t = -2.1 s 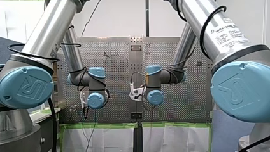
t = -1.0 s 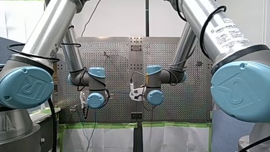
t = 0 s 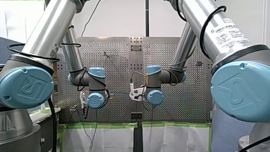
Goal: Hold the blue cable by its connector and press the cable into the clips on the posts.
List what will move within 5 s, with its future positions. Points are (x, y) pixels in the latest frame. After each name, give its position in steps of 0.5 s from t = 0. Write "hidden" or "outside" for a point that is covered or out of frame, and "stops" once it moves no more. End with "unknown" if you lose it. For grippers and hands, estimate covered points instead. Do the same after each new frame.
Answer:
blue cable: (96, 115) (96, 115) (96, 115) (96, 115) (96, 116) (93, 120) (93, 121) (92, 121) (91, 117) (91, 111) (92, 104)
robot's left gripper: (106, 93) (106, 93) (106, 93) (106, 93) (105, 94) (103, 103) (103, 103) (103, 103) (102, 101) (101, 91) (100, 78)
robot's right gripper: (144, 90) (144, 90) (144, 90) (144, 90) (144, 92) (144, 98) (144, 98) (144, 98) (140, 87) (135, 74) (134, 76)

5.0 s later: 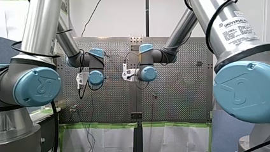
blue cable: (92, 104) (88, 97) (86, 92) (87, 92) (88, 91) (90, 90) (89, 89) (88, 89) (87, 90) (85, 91) (84, 91)
robot's left gripper: (100, 78) (98, 69) (98, 57) (98, 56) (100, 55) (101, 55) (100, 53) (99, 56) (99, 53) stops
robot's right gripper: (134, 76) (131, 68) (130, 63) (131, 59) (131, 59) (130, 55) (129, 55) (129, 53) (129, 56) (132, 56) (135, 55)

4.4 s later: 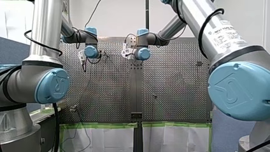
blue cable: (86, 91) (85, 91) (84, 91) (83, 91) (84, 91) (87, 91) (90, 91) (95, 91) (97, 91) (93, 91) (93, 91)
robot's left gripper: (99, 54) (98, 54) (98, 54) (96, 55) (95, 58) (97, 56) (97, 55) (99, 53) (103, 50) stops
robot's right gripper: (131, 55) (134, 55) (136, 56) (137, 56) stops

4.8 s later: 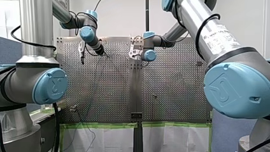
robot's left gripper: (102, 51) (103, 51) (107, 51) (112, 51) stops

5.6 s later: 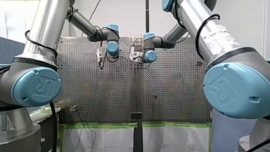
blue cable: (96, 90) (92, 89) (95, 87) (95, 87) (95, 87) (96, 87) (98, 88) (100, 88) (103, 88) stops
robot's left gripper: (116, 54) (121, 63) (123, 72) (126, 78) (131, 83) (136, 84) (138, 92) (140, 95) (142, 98) (145, 96) (147, 98)
robot's right gripper: (139, 60) (143, 70) (148, 77) (152, 77) (157, 80) (158, 89) (162, 102) (167, 100) (169, 100) (170, 99) (174, 100)

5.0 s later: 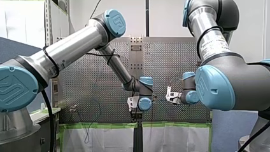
robot's left gripper: (147, 98) (150, 101) (151, 100) (151, 98) (151, 97) (149, 97) (149, 96) (148, 93) (146, 91) (145, 92) (146, 95)
robot's right gripper: (174, 100) (176, 98) (175, 96) (176, 95) (176, 94) (176, 97) (176, 95) (177, 94) stops

